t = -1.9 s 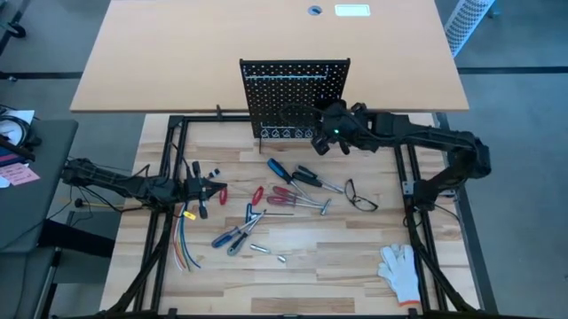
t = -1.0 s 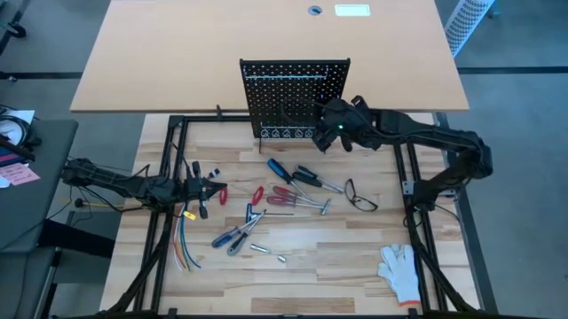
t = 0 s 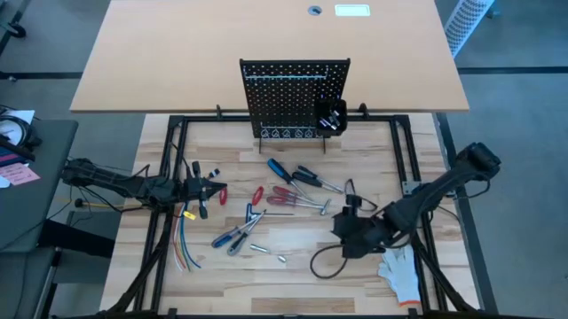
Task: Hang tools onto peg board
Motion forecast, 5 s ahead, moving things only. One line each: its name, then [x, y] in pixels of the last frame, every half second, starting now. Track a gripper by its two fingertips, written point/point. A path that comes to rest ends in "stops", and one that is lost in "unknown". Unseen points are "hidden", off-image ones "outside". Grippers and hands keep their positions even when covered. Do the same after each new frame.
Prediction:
long silver socket: [326, 206] hidden hidden [317, 214] [295, 220] [315, 152] hidden hidden hidden [330, 115] [332, 115]
robot's right gripper: [332, 229]/[333, 216] [329, 217]/[327, 205] [331, 214]/[329, 206] [328, 219]/[328, 217] [291, 233]/[291, 231] [317, 150]/[319, 148] [328, 121]/[329, 120] [326, 120]/[328, 118] [325, 120]/[330, 116] [321, 119]/[328, 113] [309, 194]/[312, 186]

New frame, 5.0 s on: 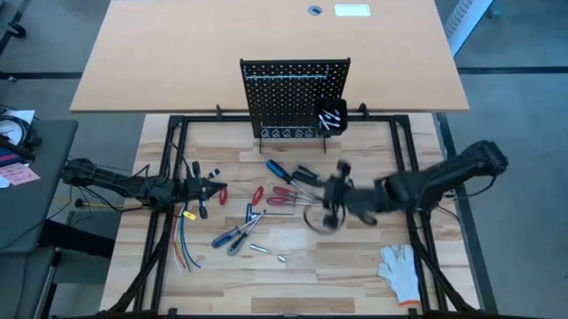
short silver socket: [281, 259] [281, 259] [281, 259] [282, 259] [283, 246] [294, 207] [311, 156] [325, 115] hidden hidden [329, 121]
robot's right gripper: [309, 194]/[312, 186] [297, 251]/[296, 238] [280, 271]/[279, 255] [282, 263]/[282, 251] [277, 248]/[278, 245] [304, 178]/[307, 174] [320, 128]/[323, 125] [323, 120]/[327, 117] [321, 122]/[327, 117] [319, 131]/[327, 122] [296, 229]/[297, 217]

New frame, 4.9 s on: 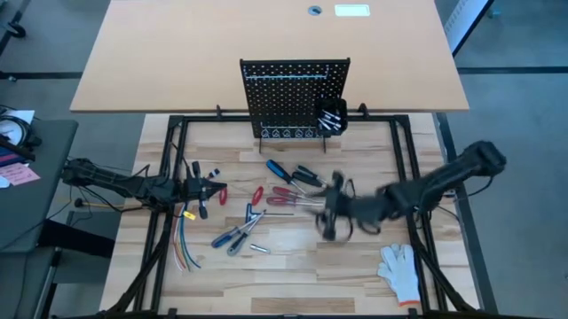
long silver socket: [260, 248] [260, 248] [260, 248] [264, 247] [273, 248] [304, 269] [306, 235] [318, 159] [328, 118] [328, 113] [327, 113]
robot's right gripper: [301, 210]/[304, 198] [269, 262]/[270, 250] [257, 254]/[259, 244] [265, 248]/[267, 244] [278, 252]/[279, 249] [313, 274]/[313, 272] [310, 255]/[309, 252] [327, 143]/[328, 141] [330, 124]/[332, 122] [327, 119]/[329, 118] [328, 118]/[331, 117]

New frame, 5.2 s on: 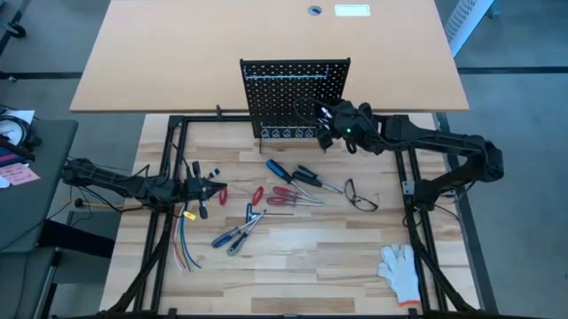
robot's right gripper: [328, 119]/[331, 117] [328, 118]/[331, 116] [324, 119]/[334, 112] [324, 146]/[332, 136] [336, 212]/[340, 201] [328, 214]/[332, 205] [310, 213]/[311, 203] [306, 219]/[306, 213] [310, 211]/[312, 200] [312, 212]/[313, 204] [317, 210]/[317, 207]

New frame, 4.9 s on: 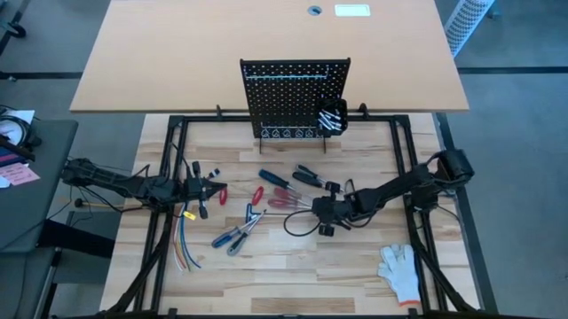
large red screwdriver: [293, 206] [298, 207] [298, 207] [299, 206] [299, 205] [299, 205] [295, 209] [276, 206] [260, 152] [243, 98] [248, 81]
robot's right gripper: [314, 210]/[315, 207] [319, 216]/[321, 206] [313, 217]/[314, 209] [313, 216]/[313, 209] [307, 220]/[308, 211] [308, 213]/[308, 202] [312, 214]/[313, 211] [284, 214]/[284, 213] [260, 145]/[260, 144] [241, 109]/[241, 108] [250, 92]/[251, 91]

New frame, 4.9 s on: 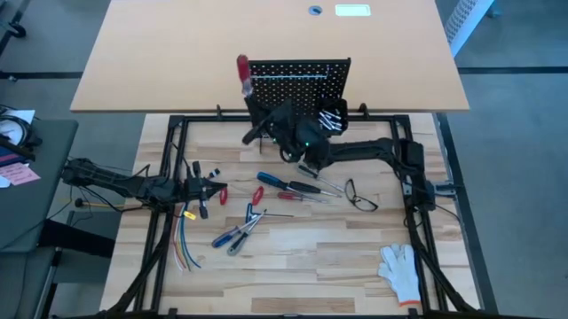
large red screwdriver: [247, 82] [251, 74] [252, 72] [247, 71] [245, 75] [245, 75] [245, 75] [245, 75] [245, 72] [248, 66] [254, 68]
robot's right gripper: [248, 96]/[249, 95] [253, 86]/[254, 85] [252, 89]/[254, 87] [253, 93]/[258, 90] [250, 102]/[258, 96] [238, 136]/[242, 127] [262, 106]/[271, 94] [271, 96]/[276, 91] [270, 96]/[270, 96] [265, 94]/[265, 94] [267, 100]/[267, 100]

